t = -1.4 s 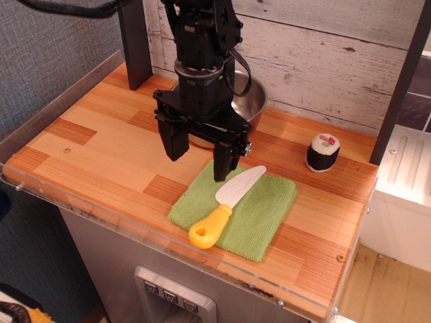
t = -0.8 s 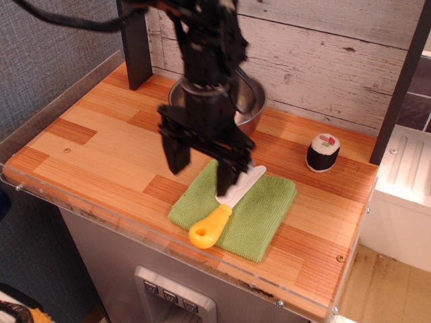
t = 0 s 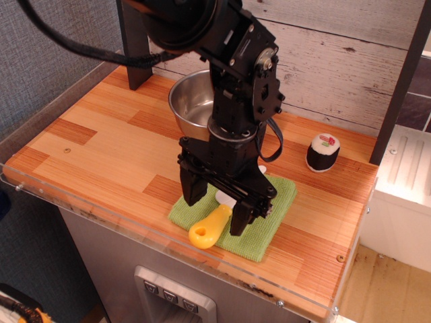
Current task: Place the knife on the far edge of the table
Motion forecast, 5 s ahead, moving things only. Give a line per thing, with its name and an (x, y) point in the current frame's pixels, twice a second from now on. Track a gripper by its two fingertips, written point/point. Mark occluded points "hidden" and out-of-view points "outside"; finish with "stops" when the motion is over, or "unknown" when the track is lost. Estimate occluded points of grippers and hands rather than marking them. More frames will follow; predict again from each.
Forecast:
toy knife with yellow handle: (226, 207) (225, 206) (223, 204) (206, 166) (163, 117) (108, 95) (128, 103) (128, 106) (124, 108) stops
black robot gripper: (191, 204)/(236, 234) (187, 211)/(224, 237) (187, 218)/(216, 237) (172, 185)/(198, 200) (130, 137)/(155, 149) (82, 112)/(105, 121) (102, 117)/(124, 126) (103, 118)/(124, 127) (89, 112)/(120, 124) (81, 107)/(122, 123) (90, 127)/(135, 142)

